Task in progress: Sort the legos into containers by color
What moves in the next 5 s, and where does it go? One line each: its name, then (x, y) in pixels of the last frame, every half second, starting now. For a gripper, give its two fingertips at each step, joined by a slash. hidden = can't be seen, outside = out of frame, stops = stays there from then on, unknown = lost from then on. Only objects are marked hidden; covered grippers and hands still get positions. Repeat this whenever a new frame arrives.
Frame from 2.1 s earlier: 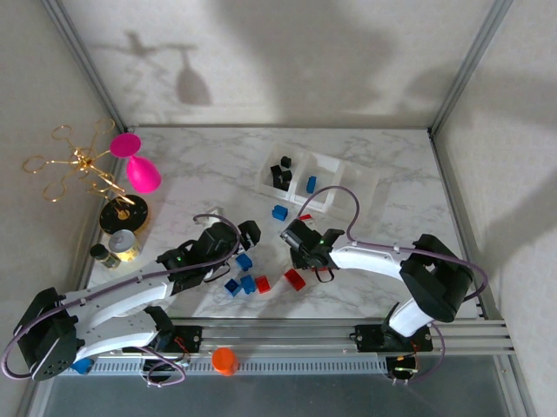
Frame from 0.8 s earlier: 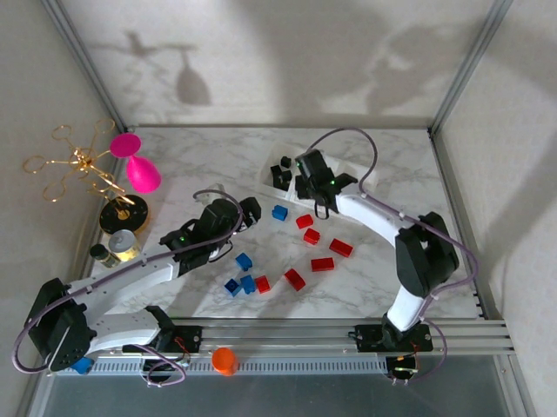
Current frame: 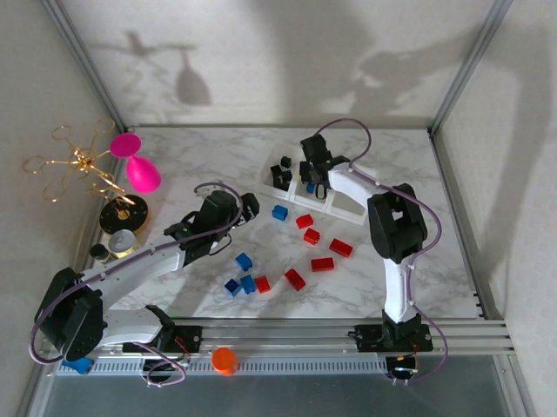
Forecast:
robot's left gripper: (223, 212)/(250, 199) (224, 212)/(251, 200) (217, 218)/(242, 204) (199, 231)/(222, 215) (189, 238)/(212, 221) (187, 239)/(211, 221) (187, 239)/(211, 221) (192, 237)/(216, 221) (204, 225)/(229, 210) (217, 216)/(243, 203) (224, 213)/(250, 200)
robot's right gripper: (310, 173)/(315, 173) (307, 171)/(319, 171) (292, 186)/(307, 185) (257, 243)/(273, 235) (239, 266)/(256, 254) (237, 261)/(250, 252) (242, 260)/(249, 254) (247, 234)/(255, 230) (277, 201)/(286, 200) (301, 171)/(310, 172) (321, 164)/(330, 166)

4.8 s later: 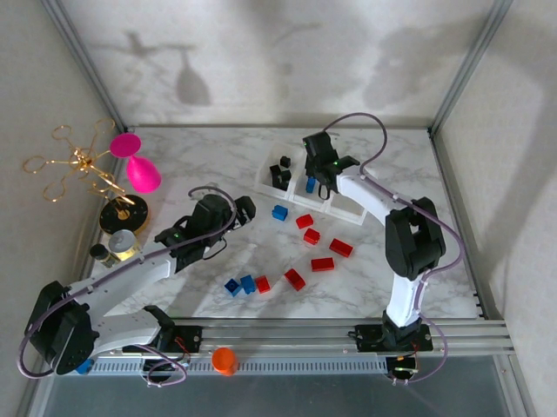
robot's left gripper: (221, 215)/(247, 203) (227, 213)/(253, 201) (227, 210)/(253, 198) (219, 209)/(245, 196) (203, 228)/(228, 214) (192, 240)/(216, 223) (189, 241)/(213, 224) (188, 242)/(212, 224) (189, 242)/(213, 225) (189, 242)/(213, 225) (194, 235)/(220, 218)
robot's right gripper: (317, 164)/(326, 166) (325, 167)/(333, 169) (321, 163)/(335, 165) (308, 171)/(326, 173) (280, 213)/(300, 210) (257, 250)/(277, 243) (268, 236)/(292, 230) (267, 219)/(291, 214) (266, 212)/(283, 209) (268, 211)/(281, 208) (274, 183)/(287, 181)

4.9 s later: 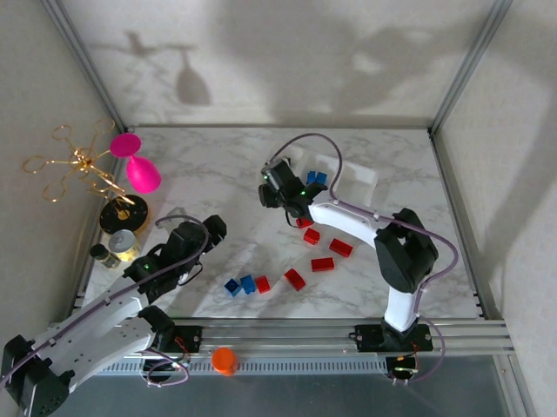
robot's left gripper: (191, 238)/(216, 221) (204, 226)/(230, 211) (213, 221)/(239, 207) (214, 220)/(240, 206) (207, 223)/(231, 208) (193, 236)/(217, 220) (188, 242)/(211, 225) (185, 244)/(209, 226) (184, 244)/(208, 226) (184, 244)/(208, 226) (190, 236)/(215, 218)
robot's right gripper: (267, 192)/(280, 190) (300, 164)/(313, 164) (313, 165)/(327, 166) (312, 159)/(333, 160) (290, 188)/(312, 186) (263, 232)/(286, 225) (245, 265)/(263, 255) (243, 286)/(258, 275) (240, 286)/(253, 276) (241, 281)/(249, 275) (261, 229)/(270, 226)

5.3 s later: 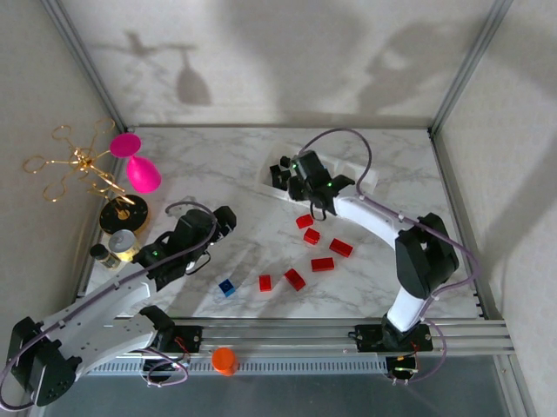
blue lego brick: (227, 288) (227, 288) (227, 288) (227, 288) hidden hidden hidden hidden hidden hidden (317, 195)
robot's left gripper: (201, 228)/(226, 212) (213, 221)/(239, 206) (212, 220)/(238, 205) (196, 226)/(220, 209) (175, 237)/(201, 218) (169, 239)/(195, 220) (169, 239)/(195, 220) (177, 236)/(202, 217) (195, 227)/(220, 211) (211, 219)/(236, 205) (212, 216)/(238, 202)
robot's right gripper: (294, 186)/(304, 185) (302, 179)/(313, 178) (296, 173)/(313, 171) (257, 228)/(276, 221) (222, 282)/(240, 266) (214, 291)/(229, 276) (221, 287)/(228, 280) (228, 259)/(236, 254) (276, 198)/(286, 196) (308, 173)/(317, 173) (306, 171)/(322, 170)

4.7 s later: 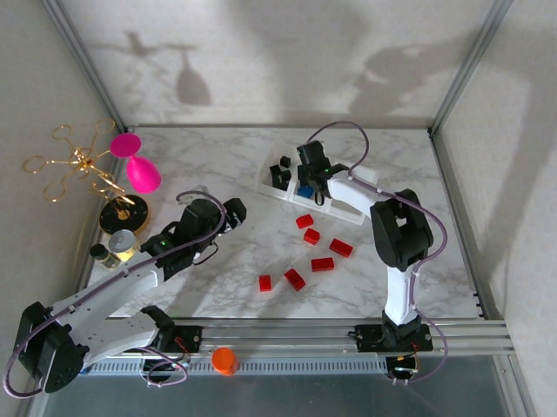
red lego brick: (312, 236) (312, 236) (312, 236) hidden hidden hidden hidden hidden hidden hidden (358, 187)
robot's left gripper: (212, 218)/(238, 204) (218, 214)/(244, 201) (230, 224)/(257, 213) (230, 227)/(256, 215) (229, 226)/(255, 214) (228, 226)/(255, 214) (245, 224)/(273, 215) (258, 220)/(286, 212) (261, 218)/(290, 211) (252, 214)/(281, 206) (237, 222)/(265, 212)
robot's right gripper: (308, 173)/(318, 172) (309, 170)/(327, 169) (301, 224)/(321, 220) (301, 237)/(321, 232) (297, 241)/(310, 237) (299, 237)/(307, 234) (331, 205)/(340, 205) (350, 184)/(358, 186) (346, 178)/(361, 181) (331, 188)/(348, 190) (301, 223)/(321, 222)

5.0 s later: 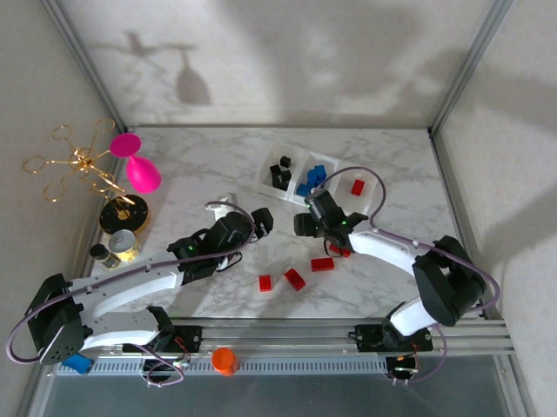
robot's left gripper: (237, 223)/(265, 212) (231, 224)/(259, 213) (230, 223)/(257, 212) (230, 224)/(258, 212) (233, 223)/(261, 212) (252, 218)/(281, 209) (255, 216)/(284, 208) (251, 217)/(280, 208) (253, 228)/(281, 219) stops
robot's right gripper: (300, 223)/(321, 222) (295, 226)/(317, 224) (297, 223)/(312, 220) (297, 222)/(309, 219) (312, 206)/(324, 206) (341, 188)/(353, 190) (341, 177)/(359, 179) (340, 183)/(361, 186) (333, 230)/(355, 232) (328, 237)/(350, 240) (325, 249)/(344, 251)

